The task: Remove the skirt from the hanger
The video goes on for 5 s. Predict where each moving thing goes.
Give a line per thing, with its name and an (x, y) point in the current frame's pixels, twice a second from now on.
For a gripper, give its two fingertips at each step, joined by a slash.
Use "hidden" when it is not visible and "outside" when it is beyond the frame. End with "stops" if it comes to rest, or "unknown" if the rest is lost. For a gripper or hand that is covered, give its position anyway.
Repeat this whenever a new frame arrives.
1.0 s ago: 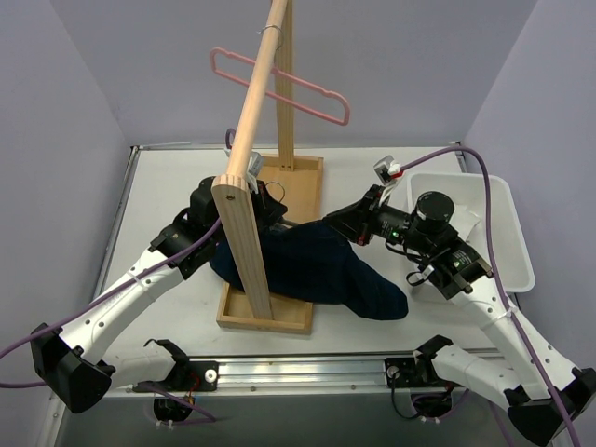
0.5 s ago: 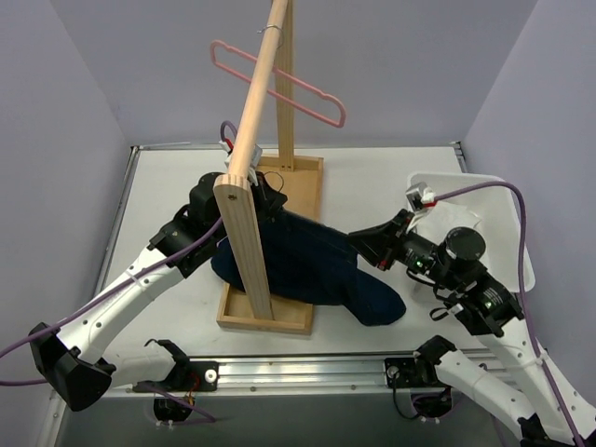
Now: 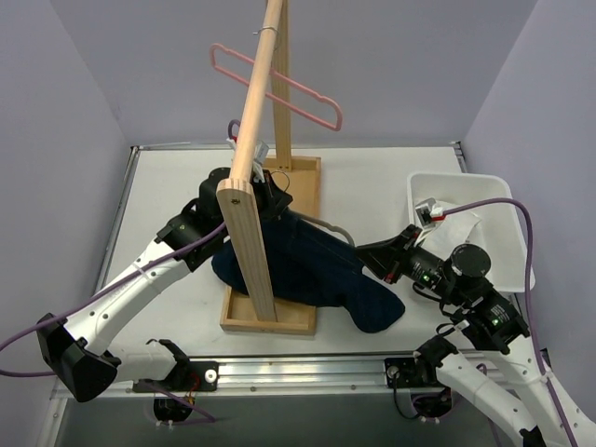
dark blue denim skirt: (304, 270) (300, 270) (293, 270) (293, 270) (301, 252) (377, 196) (450, 182) (447, 137) (500, 197) (461, 226) (467, 222)
grey hanger: (291, 223) (278, 221) (272, 201) (272, 194) (284, 200) (278, 214) (279, 223) (281, 228) (282, 231) (281, 234) (280, 235)
robot's left gripper: (289, 194)/(289, 194) (276, 194)/(276, 194) (273, 174)/(273, 174) (283, 163)/(283, 163) (296, 173)/(296, 173) (287, 192)/(287, 192) (292, 201)/(292, 201) (296, 207)/(296, 207) (298, 209)/(298, 209) (297, 212)/(297, 212) (296, 215)/(296, 215)
robot's right gripper: (353, 248)/(353, 247) (335, 251)/(335, 251) (334, 273)/(335, 273) (315, 266)/(315, 265) (345, 209)/(346, 209) (426, 112)/(427, 112) (517, 28)/(518, 28) outside outside (549, 85)/(550, 86) (583, 98)/(584, 99)

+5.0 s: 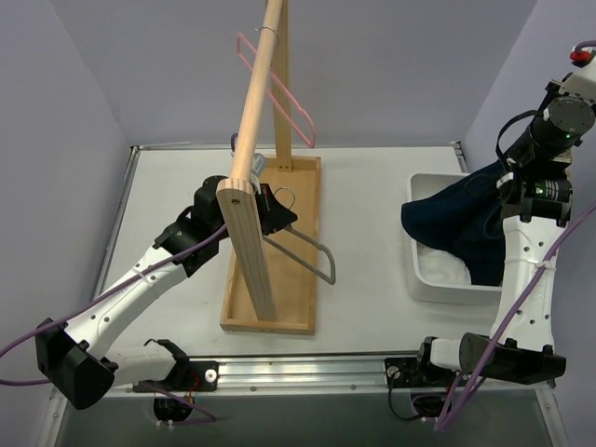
dark blue denim skirt: (468, 222) (458, 240) (458, 242) (464, 243) stops
grey hanger: (280, 236) (280, 237) (276, 227) (267, 223) (265, 226) (270, 234) (282, 224) (288, 200) (296, 151) (273, 135) (265, 125)
robot's left gripper: (296, 215)/(296, 215) (294, 217)/(294, 217) (286, 204)/(286, 204) (270, 198)/(270, 198) (267, 198)/(267, 198) (270, 209)/(271, 209) (242, 203)/(270, 209) (210, 197)/(242, 196) (211, 205)/(244, 202) (214, 209)/(247, 208) (217, 226)/(247, 221)
robot's right gripper: (583, 97)/(584, 98) (508, 179)/(508, 180) (449, 224)/(473, 243) (359, 200)/(385, 197) (297, 244)/(315, 235) (315, 249)/(315, 249) (328, 241)/(328, 241) (336, 205)/(336, 205) (349, 156)/(349, 156) (321, 146)/(321, 146) (341, 194)/(376, 185)

